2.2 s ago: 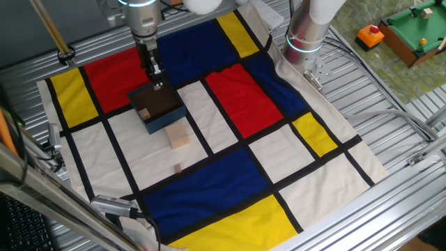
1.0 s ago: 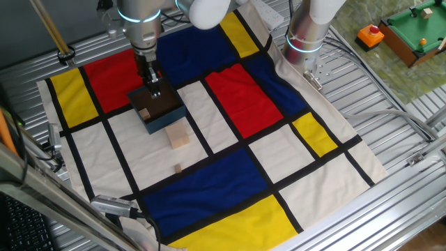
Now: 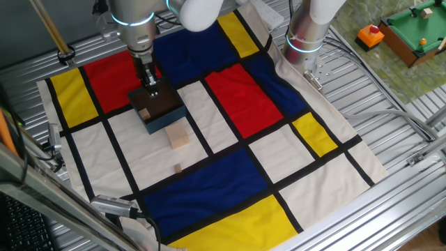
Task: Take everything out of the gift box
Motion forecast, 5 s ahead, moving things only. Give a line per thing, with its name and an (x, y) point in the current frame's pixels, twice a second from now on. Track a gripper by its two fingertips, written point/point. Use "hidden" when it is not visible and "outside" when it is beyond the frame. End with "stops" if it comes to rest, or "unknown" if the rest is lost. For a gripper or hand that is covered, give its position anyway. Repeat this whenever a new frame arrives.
gripper: (152, 95)/(147, 87) (150, 96)/(146, 87) (148, 96)/(144, 87) (146, 96)/(143, 87) (144, 96)/(141, 87) (136, 97)/(135, 88) (137, 91)/(136, 78) (136, 92)/(132, 79) (137, 88)/(132, 79) (138, 87)/(132, 78) (145, 82)/(139, 74)

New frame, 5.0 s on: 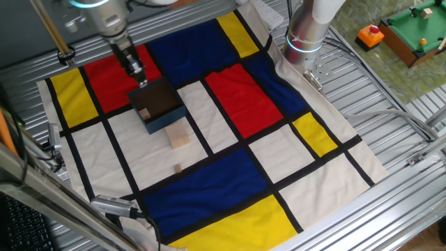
gripper: (143, 83)/(137, 75) (149, 85)/(144, 76) (150, 94)/(145, 85) (151, 99)/(146, 91) (151, 102)/(146, 94) (151, 107)/(146, 98) (149, 109)/(145, 101) (146, 109)/(143, 104) stops

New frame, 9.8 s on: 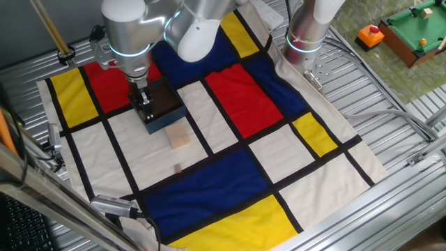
small wooden block: (144, 114) (144, 114) (144, 114) (144, 114) (145, 115) (145, 115) (147, 111) (150, 107) (152, 106) (153, 119) (151, 132)
gripper: (147, 116)/(138, 100) (148, 117)/(139, 100) (147, 121)/(138, 104) (147, 121)/(138, 104) (146, 120)/(138, 106) (144, 118)/(140, 109) (144, 116)/(141, 111) (148, 110)/(146, 104) (151, 104)/(149, 98) (153, 116)/(151, 109) (152, 132)/(150, 125)

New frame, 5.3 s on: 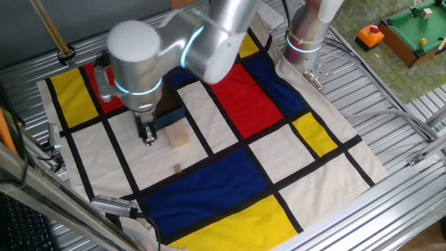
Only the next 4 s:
small wooden block: (148, 141) (148, 142) (148, 146) (153, 147) (154, 148) (155, 150) stops
gripper: (148, 140)/(146, 133) (147, 142)/(144, 135) (146, 146)/(143, 139) (147, 145)/(144, 138) (150, 150)/(142, 132) stops

